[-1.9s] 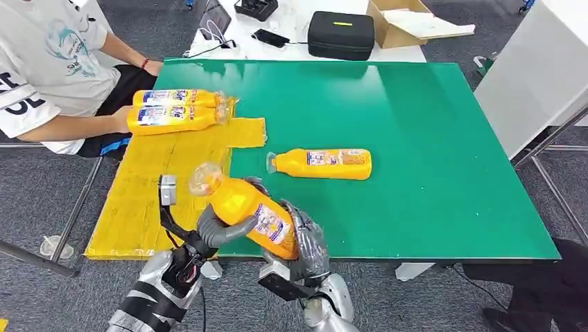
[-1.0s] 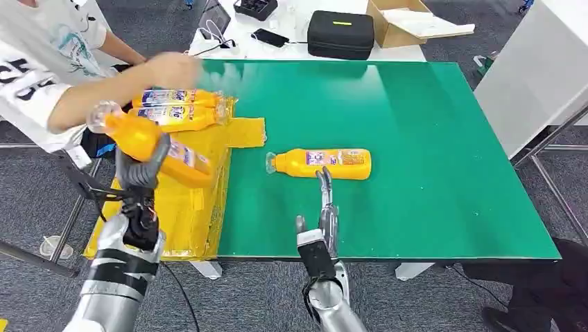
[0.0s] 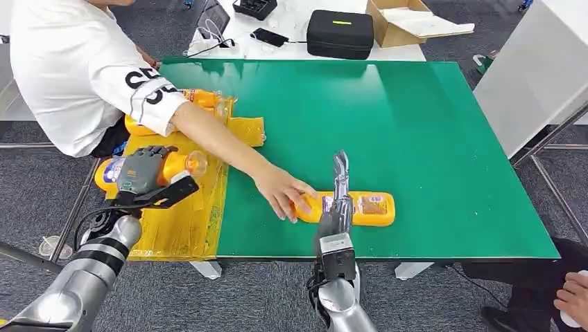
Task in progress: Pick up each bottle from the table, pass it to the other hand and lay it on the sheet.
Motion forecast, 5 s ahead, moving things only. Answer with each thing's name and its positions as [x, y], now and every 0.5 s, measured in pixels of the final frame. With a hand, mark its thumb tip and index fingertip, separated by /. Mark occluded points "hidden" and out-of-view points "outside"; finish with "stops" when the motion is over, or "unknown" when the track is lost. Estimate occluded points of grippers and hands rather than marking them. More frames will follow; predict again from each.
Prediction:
orange detergent bottle: [149, 172] [153, 185] [157, 198] [165, 200] [166, 201] [165, 184] [164, 162] [170, 141] stops
orange detergent bottle: [339, 206] [339, 206] [339, 206] [339, 206] [339, 206] [339, 206] [339, 206] [339, 206] [336, 200] [332, 195] [326, 192]
left robot hand: [154, 186]/[173, 149] [164, 201]/[179, 159] [173, 215]/[184, 169] [195, 224]/[194, 176] [189, 219]/[194, 179] [165, 195]/[138, 160] [139, 166]/[67, 135] [148, 168]/[80, 134] [164, 169]/[103, 135] [173, 166]/[116, 132] [179, 165]/[125, 130]
right robot hand: [325, 215]/[337, 155] [324, 215]/[335, 157] [324, 215]/[333, 159] [325, 212]/[334, 160] [326, 212]/[335, 161] [328, 213]/[342, 169] [330, 214]/[350, 178] [340, 215]/[355, 179] [356, 216]/[370, 180] [359, 218]/[370, 182] [353, 222]/[361, 185]
human hand (seated person's right hand) on the left: [317, 194]/[310, 213] [212, 115]/[219, 125] [107, 36]/[128, 37] [75, 37]/[102, 44] [81, 53]/[103, 62] [102, 94]/[114, 108] [126, 142]/[127, 160] [112, 97]/[122, 107] [128, 104]/[131, 116] [132, 110]/[134, 122] [131, 111]/[133, 123]

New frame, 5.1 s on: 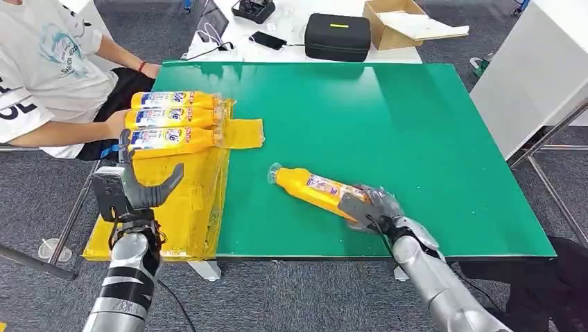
orange detergent bottle: [323, 193] [322, 174] [349, 168] [305, 183] [262, 199] [249, 206] [241, 211] [220, 196] [163, 157] [138, 137] [148, 163]
left robot hand: [180, 165]/[127, 130] [187, 176]/[140, 142] [196, 192]/[175, 156] [220, 205]/[200, 168] [244, 219]/[226, 181] [245, 215]/[242, 174] [248, 214]/[250, 176] [232, 197]/[221, 173] [184, 154]/[148, 143] [145, 151]/[135, 114] [150, 179]/[158, 141]
right robot hand: [350, 223]/[357, 186] [349, 213]/[360, 176] [356, 218]/[388, 182] [323, 231]/[349, 190] [291, 243]/[311, 198] [276, 248]/[293, 204] [267, 251]/[281, 207] [275, 244]/[291, 198] [298, 225]/[318, 177] [318, 215]/[325, 160] [322, 212]/[323, 157]
bystander's hand: outside outside outside outside outside outside outside outside [586, 283]/[580, 291] [574, 264]/[562, 267] [560, 265]/[547, 267]

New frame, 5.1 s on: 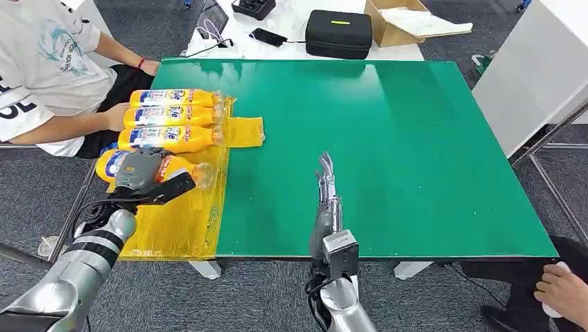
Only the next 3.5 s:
orange detergent bottle: [152, 170] [152, 180] [152, 191] [152, 197] stops
left robot hand: [153, 185]/[164, 149] [162, 197]/[167, 158] [172, 208]/[171, 166] [158, 193]/[137, 157] [109, 140]/[45, 120] [135, 173]/[73, 147] [161, 206]/[101, 175] [182, 232]/[124, 196]
right robot hand: [322, 212]/[322, 157] [320, 213]/[320, 160] [318, 215]/[318, 164] [315, 216]/[315, 168] [309, 218]/[312, 172] [318, 228]/[344, 186] [328, 238]/[375, 200] [335, 246]/[400, 211]
human hand (seated person's right hand) on the left: [130, 105]/[132, 116] [133, 71]/[141, 80] [137, 38]/[149, 44] [142, 23]/[156, 27] [149, 33]/[161, 39] [164, 34]/[176, 34] [180, 35]/[191, 30] [192, 36]/[203, 27]
bystander's hand: [558, 266]/[544, 268] [568, 261]/[557, 267] [579, 257]/[569, 266] [585, 254]/[577, 266] outside outside outside outside

